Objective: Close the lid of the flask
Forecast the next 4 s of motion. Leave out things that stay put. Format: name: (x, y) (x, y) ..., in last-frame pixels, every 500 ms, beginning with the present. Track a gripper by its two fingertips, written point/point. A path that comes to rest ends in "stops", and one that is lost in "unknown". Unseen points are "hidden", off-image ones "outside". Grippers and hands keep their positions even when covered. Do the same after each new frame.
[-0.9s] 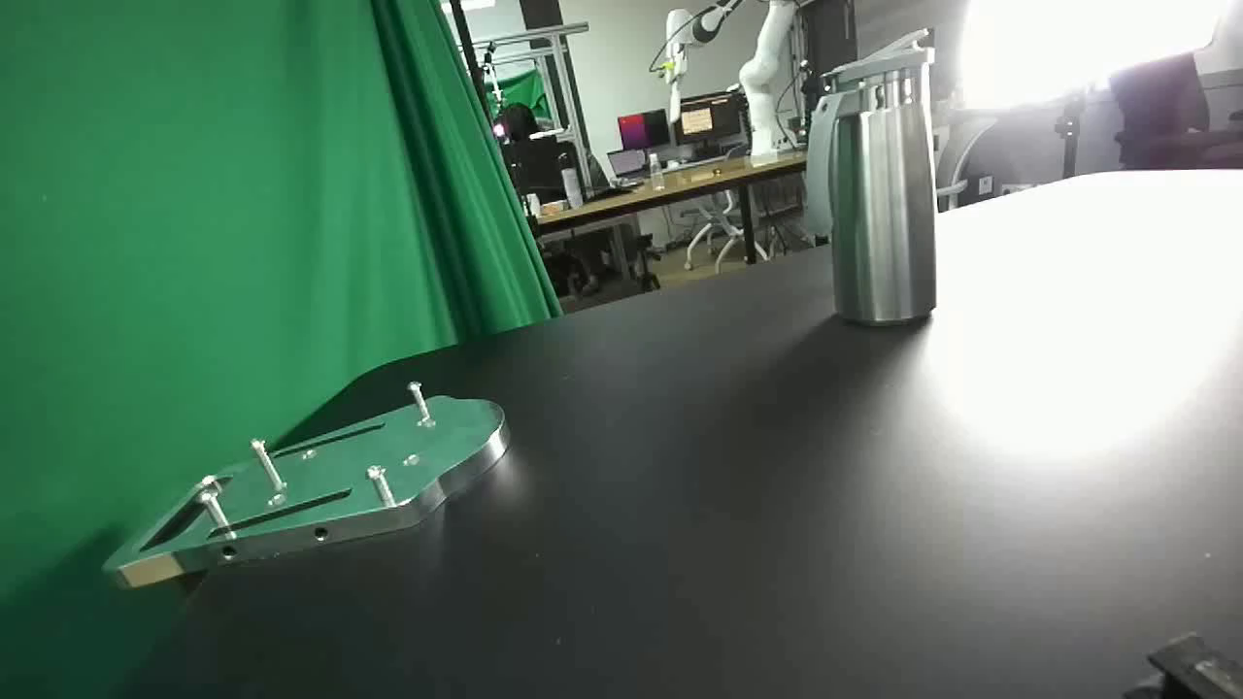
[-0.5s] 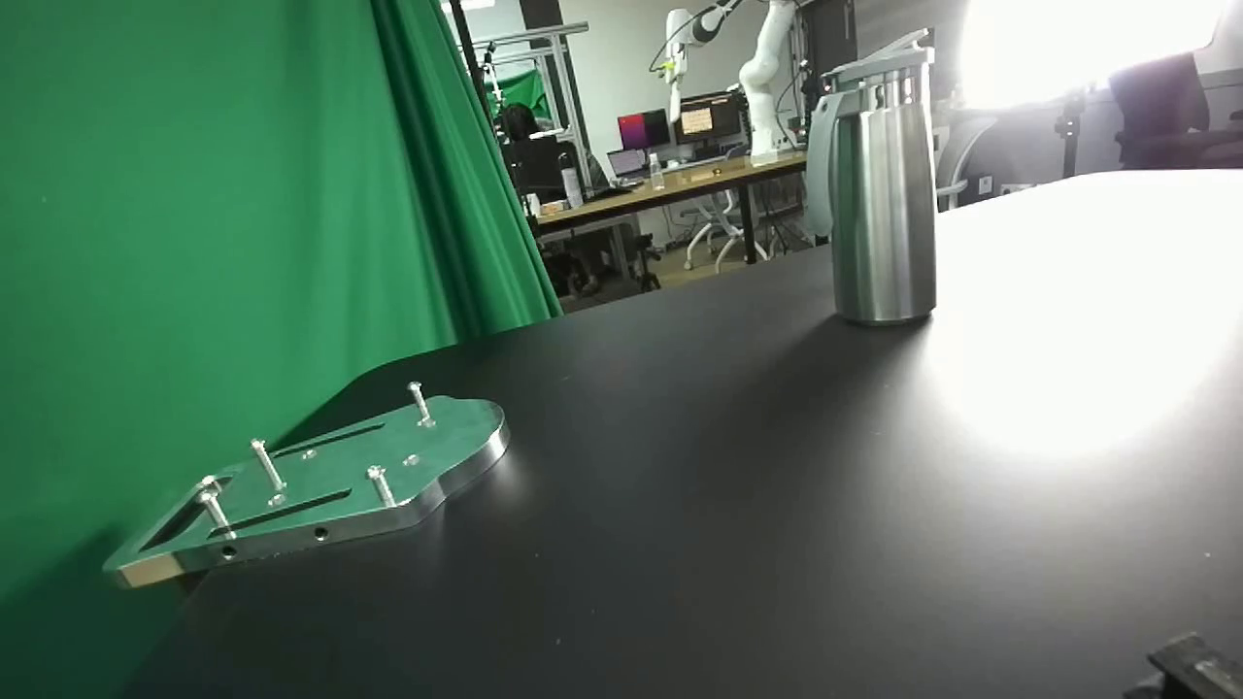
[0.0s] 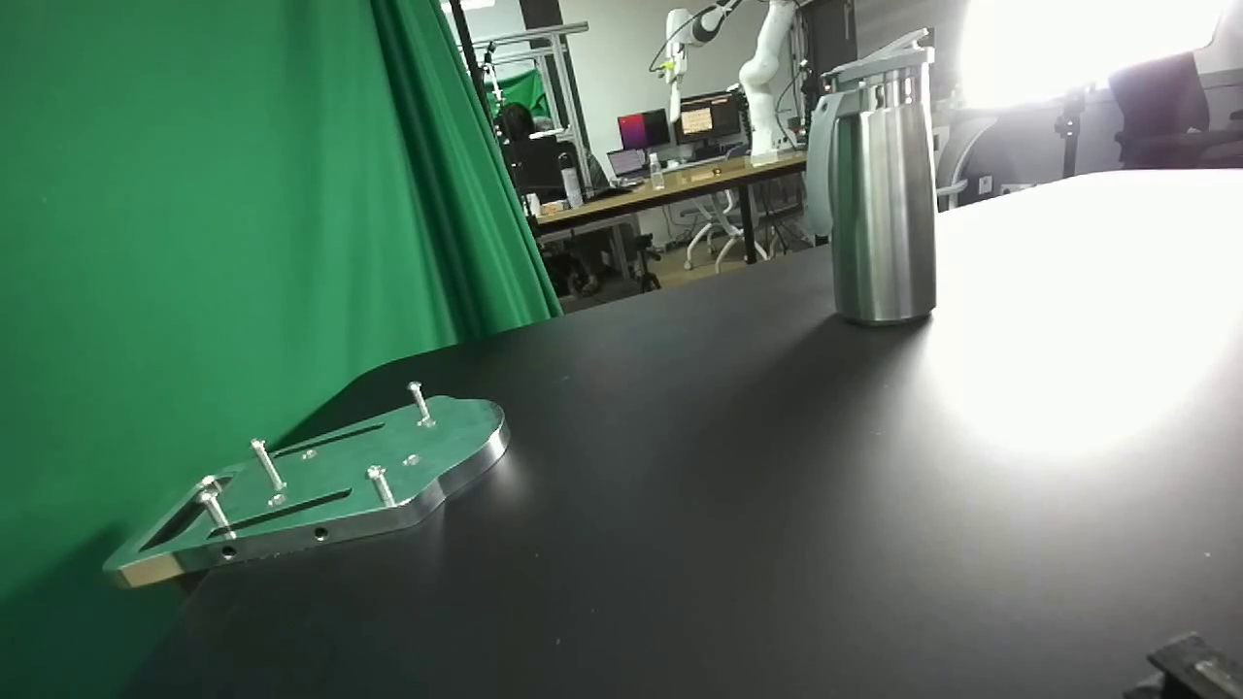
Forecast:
black robot gripper: outside outside outside outside outside (899, 8)/(909, 6) (910, 40)/(919, 38) (911, 45)/(921, 43) outside

